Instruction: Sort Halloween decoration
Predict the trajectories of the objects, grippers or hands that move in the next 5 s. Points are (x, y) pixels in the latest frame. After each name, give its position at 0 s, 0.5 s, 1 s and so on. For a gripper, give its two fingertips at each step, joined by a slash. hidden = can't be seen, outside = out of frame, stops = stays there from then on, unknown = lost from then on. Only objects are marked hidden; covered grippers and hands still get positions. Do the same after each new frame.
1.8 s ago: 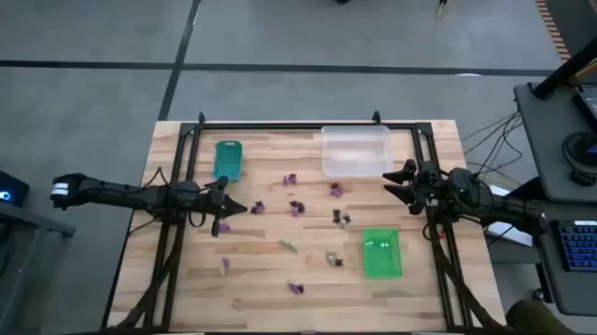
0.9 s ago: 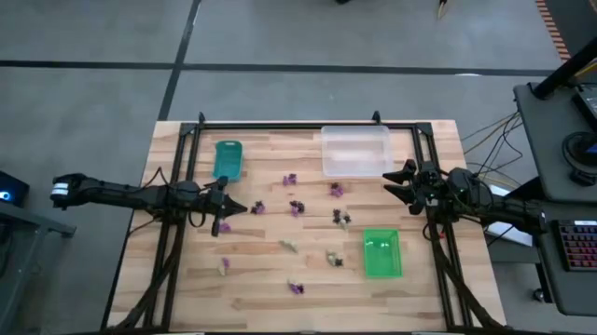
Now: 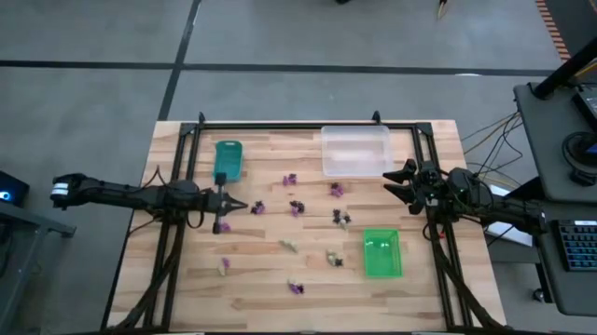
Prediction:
robot's left gripper: (248, 206)/(248, 206) (239, 192)/(239, 192) (228, 181)/(228, 181) (238, 178)/(238, 178) (244, 181)/(244, 181) (244, 177)/(244, 177) (251, 177)/(251, 177) (269, 180)/(269, 180) stops
robot's right gripper: (379, 187)/(378, 178) (379, 185)/(378, 179) (378, 176)/(380, 169) (366, 180)/(369, 175) (360, 184)/(367, 177) (359, 199)/(362, 187) (352, 207)/(354, 194) (344, 222)/(344, 209) (346, 225)/(345, 212) stops

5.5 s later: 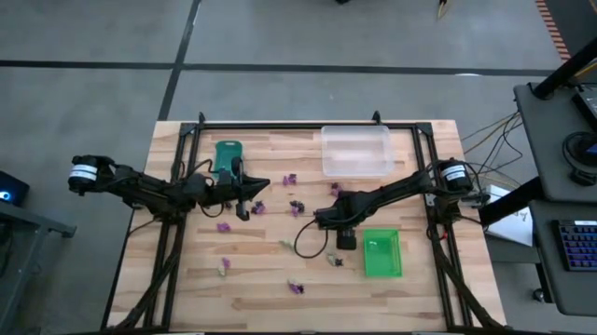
robot's right gripper: (342, 230)/(343, 219) (342, 226)/(342, 222) (341, 226)/(341, 222) (335, 230)/(335, 226) (350, 232)/(350, 228) (371, 252)/(370, 247) (385, 251)/(385, 247) (384, 251)/(384, 247) (379, 249)/(379, 245) stops

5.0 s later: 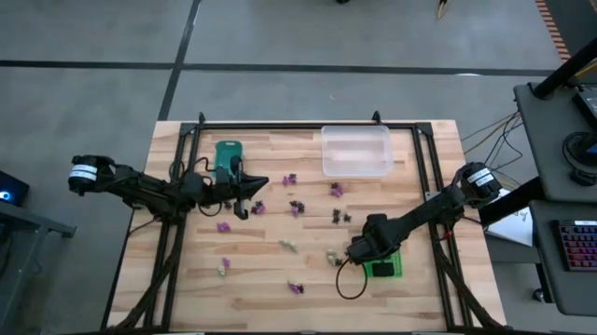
robot's left gripper: (269, 180)/(269, 180) (269, 180)/(269, 180) (269, 180)/(269, 180) (272, 184)/(272, 184) (286, 197)/(286, 197) (284, 209)/(284, 209) (292, 214)/(292, 214) (291, 209)/(288, 214) stops
robot's right gripper: (377, 251)/(377, 247) (377, 251)/(376, 247) (377, 252)/(375, 243) (360, 243)/(359, 234) (341, 223)/(341, 214) stops

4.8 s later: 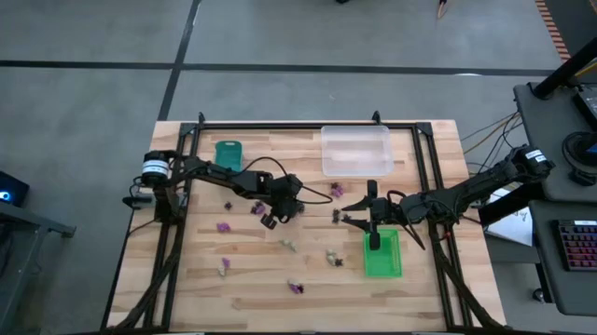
robot's left gripper: (294, 208)/(291, 213) (293, 210)/(293, 210) (292, 206)/(292, 206) (272, 180)/(272, 180) (224, 156)/(224, 156) (223, 158)/(223, 158) (222, 157)/(225, 160) (221, 154)/(226, 159) (238, 140)/(243, 144) (235, 132)/(239, 136) (257, 161)/(260, 167)
robot's right gripper: (341, 219)/(341, 210) (341, 219)/(341, 210) (341, 219)/(341, 210) (341, 219)/(341, 210) (341, 219)/(341, 210) (341, 216)/(341, 207) (330, 205)/(332, 197) (322, 201)/(326, 195) (312, 202)/(317, 195) (298, 204)/(300, 197) (346, 203)/(348, 199)

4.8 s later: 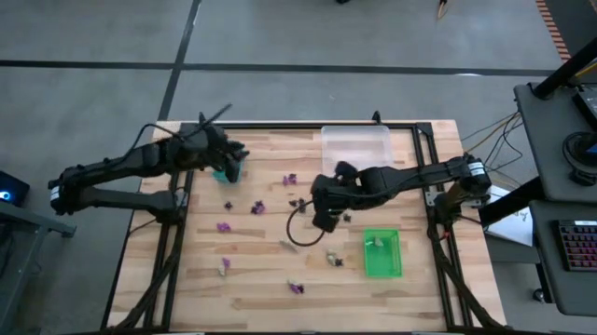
robot's left gripper: (246, 148)/(250, 153) (267, 177)/(269, 183) (271, 184)/(273, 191) (275, 189)/(277, 196) (286, 195)/(287, 202) (293, 199)/(294, 210) (298, 203)/(299, 214) (300, 204)/(301, 215) (301, 207)/(301, 216) (300, 211)/(300, 213) (301, 211)/(301, 211)
robot's right gripper: (322, 198)/(325, 193) (349, 215)/(349, 210) (343, 226)/(342, 218) (336, 217)/(335, 208) (323, 208)/(324, 199) (319, 199)/(320, 190) stops

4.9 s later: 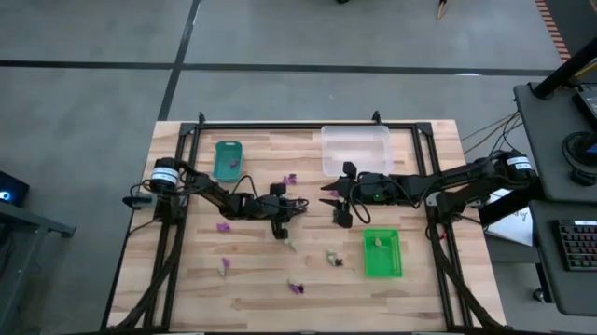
robot's left gripper: (300, 211)/(300, 211) (302, 210)/(302, 210) (302, 211)/(302, 211) (301, 211)/(301, 211) (301, 211)/(301, 211) (296, 208)/(296, 208) (290, 196)/(290, 196) stops
robot's right gripper: (319, 199)/(321, 189) (319, 207)/(320, 198) (308, 219)/(309, 211) (303, 218)/(304, 210) (302, 215)/(303, 213) (304, 214)/(304, 214) (319, 174)/(319, 174) (339, 153)/(339, 153) (357, 142)/(357, 142) (371, 141)/(371, 140) (373, 139)/(373, 139)

